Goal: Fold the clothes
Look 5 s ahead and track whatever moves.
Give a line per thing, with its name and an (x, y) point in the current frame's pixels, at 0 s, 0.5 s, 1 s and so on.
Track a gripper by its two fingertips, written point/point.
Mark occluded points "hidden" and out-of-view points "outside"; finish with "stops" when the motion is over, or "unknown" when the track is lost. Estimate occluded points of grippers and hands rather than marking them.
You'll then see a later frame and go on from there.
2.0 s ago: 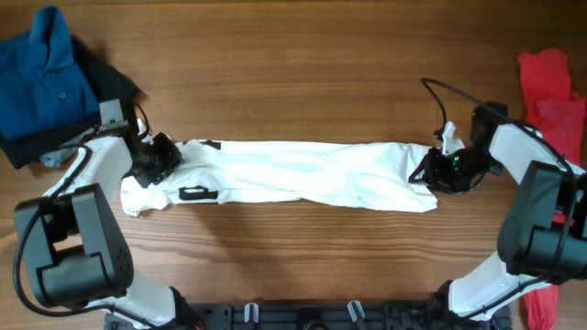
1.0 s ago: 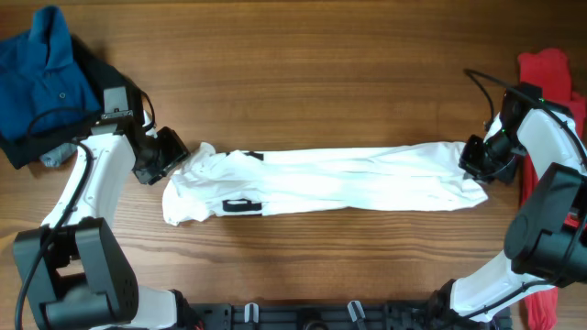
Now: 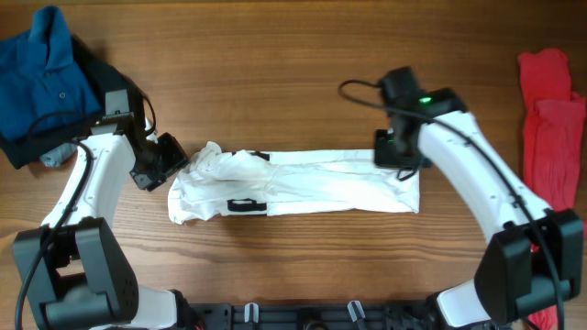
white shirt with black lettering: (293, 182) (284, 182) (283, 182) (284, 181) (284, 181) (293, 180) (302, 178) (294, 176) (258, 168) (226, 157) (251, 163)
robot's left gripper: (163, 175)/(183, 161) (163, 176)/(182, 162) (163, 176)/(182, 162) (163, 176)/(183, 162) (160, 179)/(186, 161) (168, 189)/(197, 171) (180, 191)/(201, 178) (223, 177)/(223, 177) (156, 158)/(156, 157) (157, 123)/(158, 123) (239, 134)/(240, 134)
robot's right gripper: (389, 162)/(390, 162) (341, 170)/(341, 170) (328, 180)/(333, 179) (319, 170)/(343, 162) (351, 159)/(376, 158) (374, 155)/(400, 159) (379, 154)/(405, 158) (379, 154)/(405, 158) (388, 151)/(419, 157) (400, 145)/(432, 151) (399, 147)/(430, 152)

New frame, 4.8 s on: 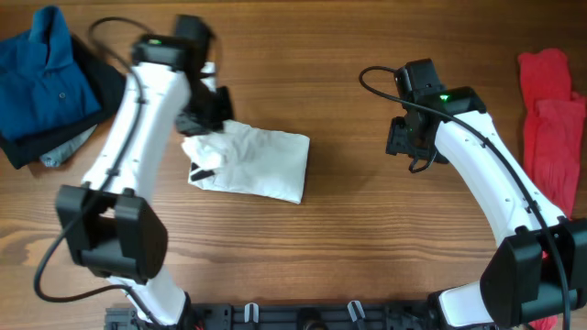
robot's left gripper: (218, 129)/(219, 129) (249, 138)/(250, 138) (251, 138)/(252, 138) (247, 137)/(271, 135) (214, 119)/(239, 114) (178, 133)/(197, 124) (181, 145)/(200, 137) stops
robot's right gripper: (399, 146)/(431, 151) (399, 149)/(431, 154) (399, 150)/(430, 155) (398, 151)/(430, 156) (353, 146)/(381, 145) (250, 154)/(272, 146) (226, 181)/(249, 175) (244, 180)/(265, 175) (238, 181)/(259, 174) (249, 181)/(250, 181) (283, 190)/(284, 190)

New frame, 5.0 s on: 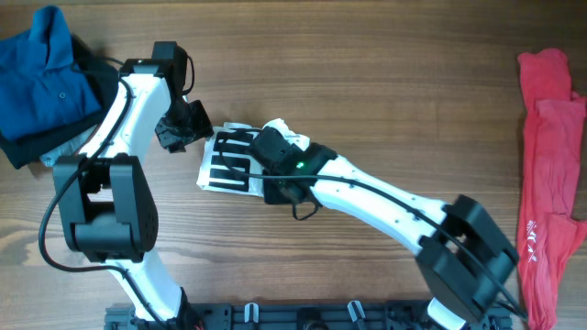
robot's left gripper: (183, 145)/(203, 136) (184, 150)/(204, 142) (204, 144)/(224, 137) (222, 155)/(240, 150) stops
robot's right gripper: (283, 190)/(284, 190) (275, 172)/(277, 172) (250, 177)/(250, 177) (280, 162)/(280, 162) (328, 162)/(329, 162) (284, 137)/(297, 136) (261, 156)/(272, 154) (270, 165)/(278, 164) (326, 162)/(327, 163) (288, 122)/(299, 122) (269, 147)/(282, 145)

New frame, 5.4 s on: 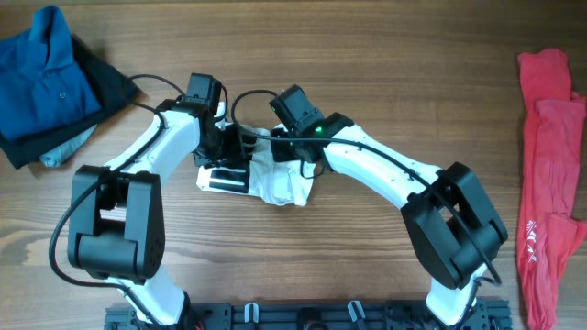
white shirt with black lettering: (256, 164) (256, 164) (256, 165) (255, 165) (254, 166) (253, 169) (253, 171) (254, 171) (256, 171) (262, 174) (205, 114)
robot's left gripper: (221, 156)/(239, 151) (221, 156)/(239, 151) (210, 136)/(233, 129) (209, 129)/(232, 122) (210, 134)/(232, 128) (199, 164)/(217, 160) (199, 189)/(216, 183) (181, 143)/(213, 127) (208, 141)/(237, 131) (257, 142)/(258, 141) (208, 91)/(209, 91)
robot's right gripper: (283, 146)/(284, 146) (323, 135)/(325, 135) (324, 142)/(331, 142) (281, 176)/(286, 175) (264, 208)/(268, 207) (282, 194)/(286, 193) (302, 153)/(306, 153) (307, 162)/(312, 162) (314, 134)/(325, 133) (319, 139)/(329, 138) (332, 130)/(343, 129)

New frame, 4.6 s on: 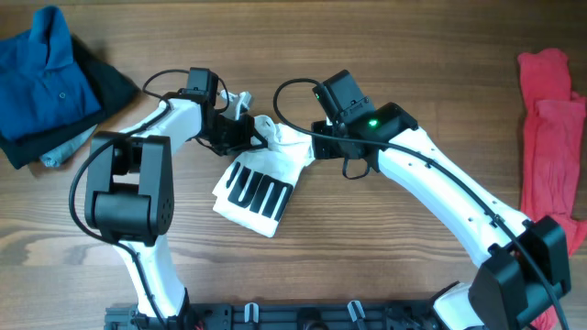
white shirt with black lettering: (263, 175) (191, 99) (66, 58) (44, 70) stops
robot's left gripper: (259, 141)/(259, 141) (184, 67)/(185, 66) (32, 26)/(33, 25) outside outside outside outside/(19, 11) outside/(29, 8) outside/(17, 2) outside outside
robot's right gripper: (321, 141)/(332, 140) (336, 129)/(347, 129) (342, 131)/(353, 130) (344, 134)/(355, 134) (346, 138)/(357, 138) (347, 140)/(358, 139) (348, 142)/(358, 142) (350, 144)/(359, 144) (353, 151)/(363, 150) (356, 155)/(365, 155) (357, 156)/(366, 156)

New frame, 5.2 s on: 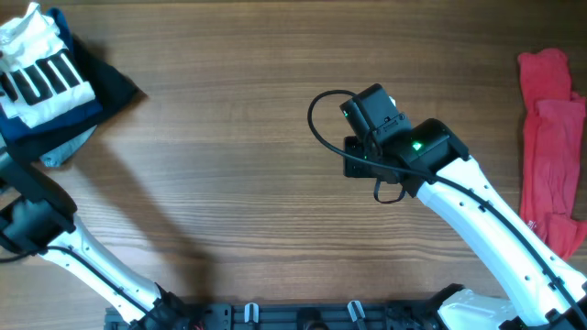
robot's left gripper: outside outside (158, 78)/(207, 64) (162, 140)/(205, 129) (153, 164)/(202, 153) (144, 171)/(197, 161) stops
robot's right gripper: (356, 156)/(366, 156) (337, 141)/(369, 142) (353, 111)/(391, 116) (363, 144)/(392, 148) (377, 170)/(420, 177) (400, 162)/(446, 175) (412, 167)/(460, 182) (434, 160)/(488, 162) (420, 164)/(475, 159) (405, 173)/(456, 165) (405, 174)/(455, 165)

